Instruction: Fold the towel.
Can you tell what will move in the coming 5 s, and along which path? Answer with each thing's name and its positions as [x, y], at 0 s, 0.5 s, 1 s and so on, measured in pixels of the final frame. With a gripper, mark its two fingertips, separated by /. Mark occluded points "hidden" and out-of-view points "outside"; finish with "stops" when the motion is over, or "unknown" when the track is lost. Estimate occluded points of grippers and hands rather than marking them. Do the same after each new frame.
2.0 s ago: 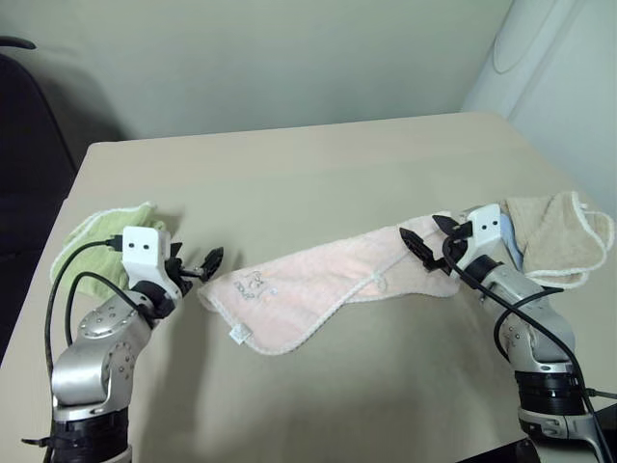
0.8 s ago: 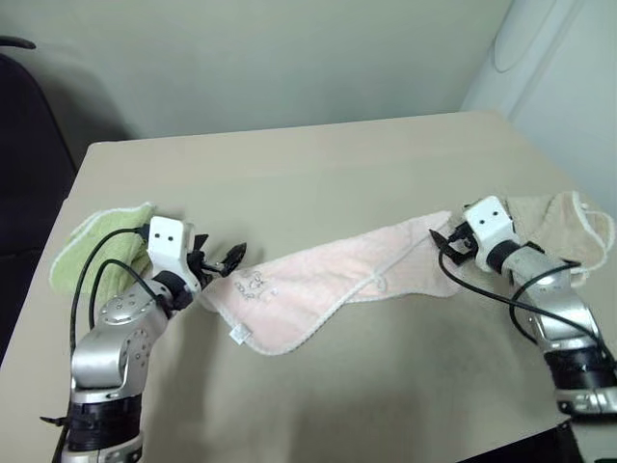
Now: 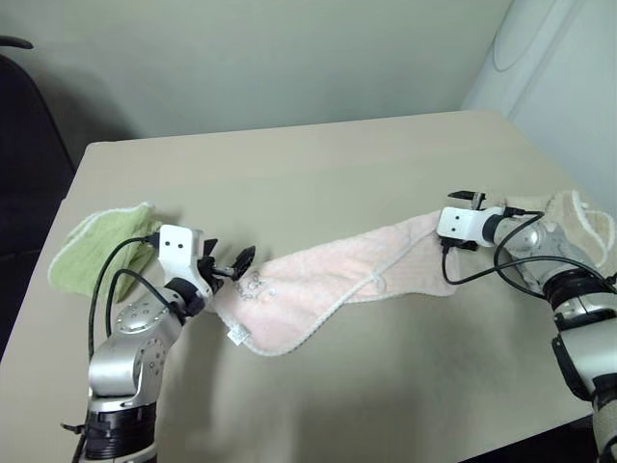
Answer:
pink towel: [330, 280] [330, 280] [326, 282] [323, 285] [327, 284] [339, 266] [349, 183] [313, 166] [333, 256] [324, 247] [317, 240]
left gripper: [255, 246]/[218, 239] [252, 245]/[214, 234] [257, 306]/[241, 267] [269, 385]/[280, 333] [283, 349]/[282, 343] [286, 249]/[284, 244] [237, 95]/[233, 91] [188, 137]/[184, 132] [212, 292]/[207, 288] [213, 259]/[203, 252] [214, 234]/[191, 221]
right gripper: [440, 239]/[447, 195] [435, 230]/[439, 216] [429, 233]/[431, 228] [428, 242]/[430, 238] [429, 240]/[431, 235] [453, 210]/[456, 205] [480, 136]/[483, 131] [484, 162]/[485, 159] [474, 262]/[476, 257] [449, 227]/[452, 222] [440, 209]/[446, 192]

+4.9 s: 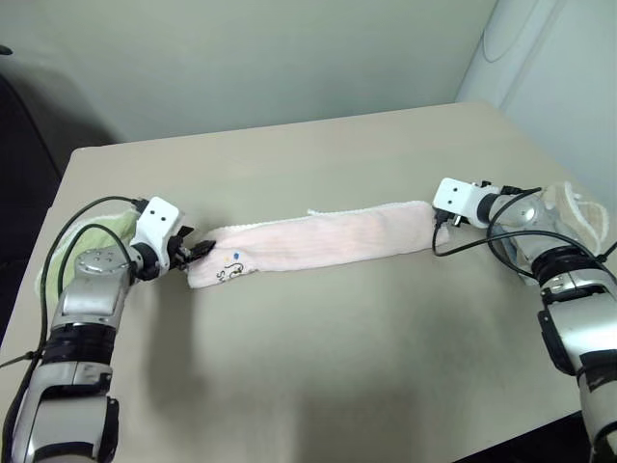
pink towel: [318, 241] [314, 235] [312, 237] [311, 240] [320, 240] [350, 239] [345, 240] [339, 240] [341, 241] [336, 242] [334, 242]
left gripper: [215, 241]/[195, 229] [213, 206]/[175, 190] [224, 206]/[184, 186] [239, 214]/[203, 189] [264, 241]/[233, 213] [274, 253]/[244, 225] [281, 254]/[252, 227] [284, 259]/[254, 233] [262, 247]/[230, 237] [250, 276]/[239, 277] [251, 287]/[246, 290]
right gripper: [435, 212]/[443, 194] [459, 195]/[462, 187] [448, 209]/[453, 214] [423, 217]/[431, 241] [422, 218]/[427, 235] [461, 223]/[464, 233] [399, 237]/[403, 237] [356, 250]/[367, 232] [388, 225]/[402, 216] [389, 232]/[395, 233] [385, 234]/[390, 238]

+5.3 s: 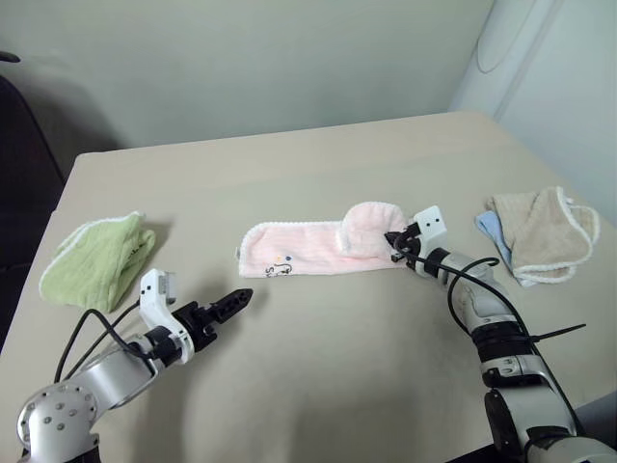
pink towel: [334, 242] [340, 240] [349, 236] [347, 237] [344, 237] [336, 233] [335, 229] [351, 231] [368, 236] [386, 238] [409, 245]
left gripper: [253, 289]/[249, 293] [276, 265]/[268, 278] [308, 228]/[294, 253] [302, 239]/[295, 251] [295, 240]/[290, 246] [286, 227]/[282, 233] [287, 214]/[283, 221] [309, 215]/[304, 222] [331, 213]/[326, 219] [357, 208]/[352, 214] [407, 220]/[402, 222]
right gripper: [384, 233]/[389, 238] [381, 218]/[385, 223] [377, 197]/[380, 202] [377, 204]/[380, 208] [380, 218]/[382, 223] [382, 237]/[385, 241] [388, 234]/[392, 238] [396, 216]/[403, 217] [394, 233]/[414, 226] [409, 232]/[440, 221] [474, 191]/[508, 195]

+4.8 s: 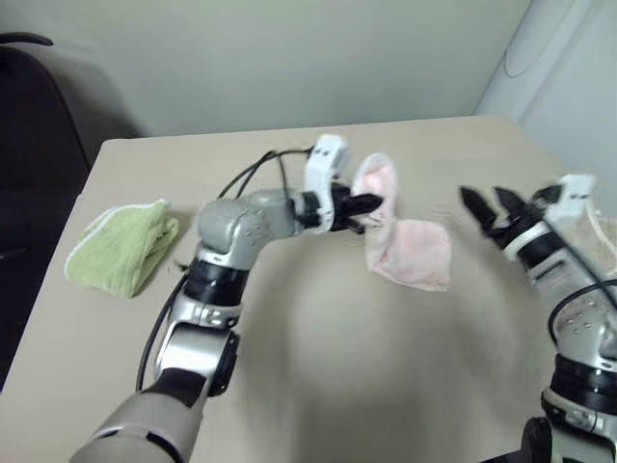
pink towel: [400, 234] [421, 260] [434, 263] [432, 264] [428, 263] [434, 266] [442, 268] [423, 226] [389, 158] [285, 188] [158, 210]
left gripper: [383, 200]/[378, 205] [443, 250]/[439, 247] [455, 258]/[427, 233] [418, 226]/[406, 222] [402, 226]/[396, 228] [409, 253]/[404, 257] [421, 268]/[414, 272] [401, 224]/[396, 229] [371, 152]/[366, 160] [276, 182]/[273, 191] [158, 212]/[156, 221]
right gripper: [461, 187]/[495, 187] [494, 197]/[528, 207] [486, 199]/[524, 205] [470, 221]/[490, 220] [454, 245]/[461, 249] [458, 225]/[462, 231] [462, 222]/[466, 228] [468, 215]/[471, 221] [474, 205]/[477, 210] [459, 204]/[463, 210] [442, 204]/[446, 209]

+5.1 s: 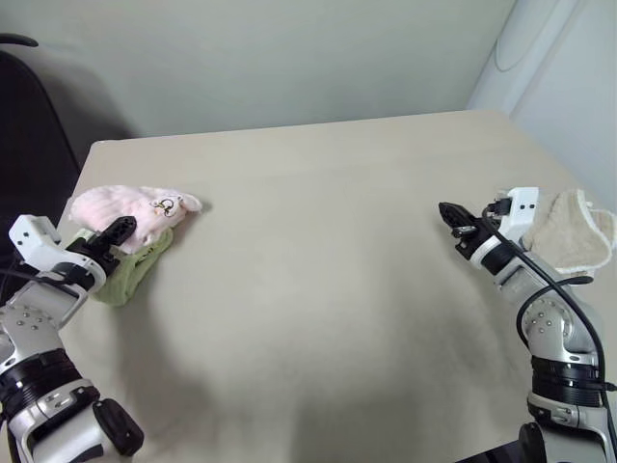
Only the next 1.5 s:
pink towel: [132, 214] [124, 216] [114, 218] [108, 220]
left gripper: [134, 218]/[133, 228] [182, 223]/[171, 228] [243, 231]/[218, 226] [280, 235]/[246, 226]
right gripper: [439, 204]/[443, 209] [421, 209]/[425, 214] [404, 213]/[408, 218] [394, 215]/[398, 221]

